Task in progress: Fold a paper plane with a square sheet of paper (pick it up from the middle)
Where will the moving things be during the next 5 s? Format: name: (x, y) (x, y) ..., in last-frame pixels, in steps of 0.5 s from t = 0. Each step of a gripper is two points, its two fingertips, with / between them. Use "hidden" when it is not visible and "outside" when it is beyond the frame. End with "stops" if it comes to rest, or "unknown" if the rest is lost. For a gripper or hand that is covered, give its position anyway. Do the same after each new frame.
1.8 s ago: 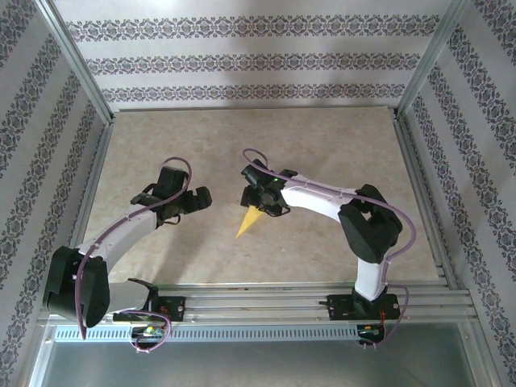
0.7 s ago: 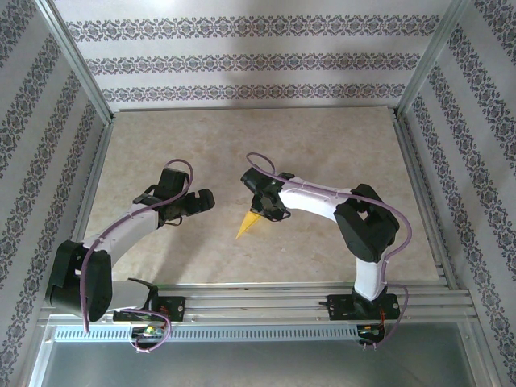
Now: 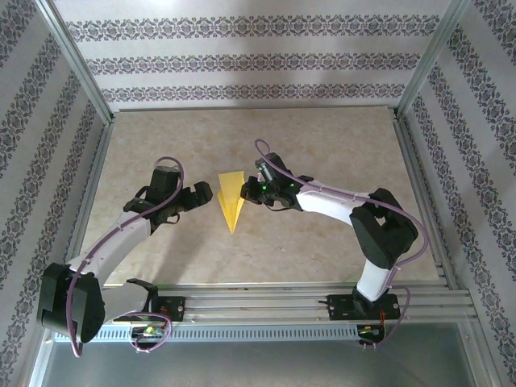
yellow paper plane: (231, 197) (244, 206) stops
robot's left gripper: (183, 202)/(207, 192) (211, 205)/(224, 197) (237, 210)/(248, 205) (230, 214)/(246, 209) (230, 217)/(246, 210) (230, 209)/(246, 203) (236, 212)/(251, 208) (233, 212)/(249, 208) (241, 219)/(256, 217) (241, 220)/(253, 219) (241, 220)/(247, 220)
robot's right gripper: (242, 194)/(243, 194) (253, 205)/(255, 206) (253, 204)/(255, 205) (256, 205)/(257, 206) (257, 208)/(259, 209) stops

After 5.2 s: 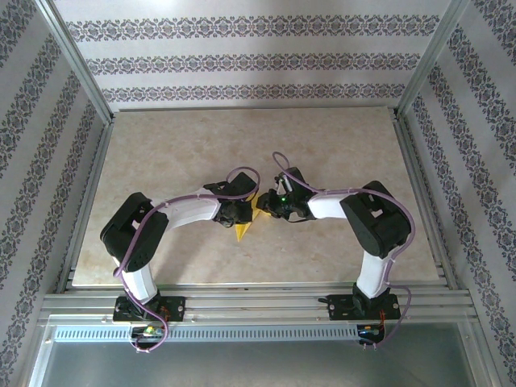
yellow paper plane: (246, 207) (239, 207) (239, 207) (241, 197) (244, 170) (249, 160) stops
robot's left gripper: (241, 218)/(244, 218) (235, 216)/(238, 216) (234, 218)/(238, 218) (236, 216)/(239, 216) (242, 178)/(245, 178) (247, 172)/(248, 172) (245, 172)/(247, 172) (243, 170)/(251, 169) (241, 169)/(252, 168) (182, 160)/(207, 154) (153, 189)/(179, 177)
robot's right gripper: (257, 206)/(262, 209) (274, 193)/(281, 198) (277, 196)/(285, 201) (277, 194)/(287, 201) (293, 180)/(316, 187) (302, 182)/(325, 190) (301, 184)/(324, 192) (300, 184)/(322, 193) (300, 185)/(322, 193) (322, 166)/(349, 174) (310, 159)/(333, 166)

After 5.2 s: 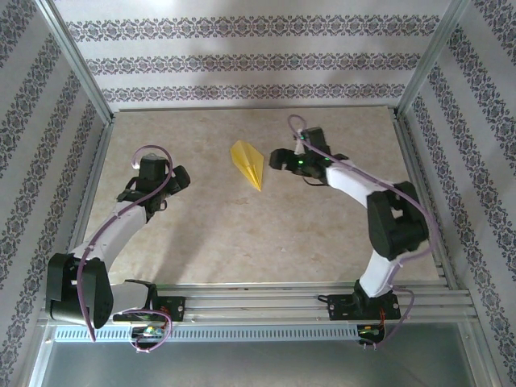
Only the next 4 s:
robot's left gripper: (155, 188)/(181, 175) (160, 191)/(185, 178) (161, 191)/(186, 179) (162, 192)/(186, 179) (155, 190)/(180, 177) (121, 207)/(149, 193) (136, 194)/(164, 188) (145, 185)/(172, 182) (147, 181)/(175, 179)
robot's right gripper: (273, 160)/(293, 165) (240, 164)/(257, 168) (239, 170)/(257, 174) (233, 175)/(250, 180) (255, 163)/(278, 167) (333, 168)/(362, 172) (339, 174)/(368, 177) (331, 176)/(358, 176) (333, 175)/(361, 175)

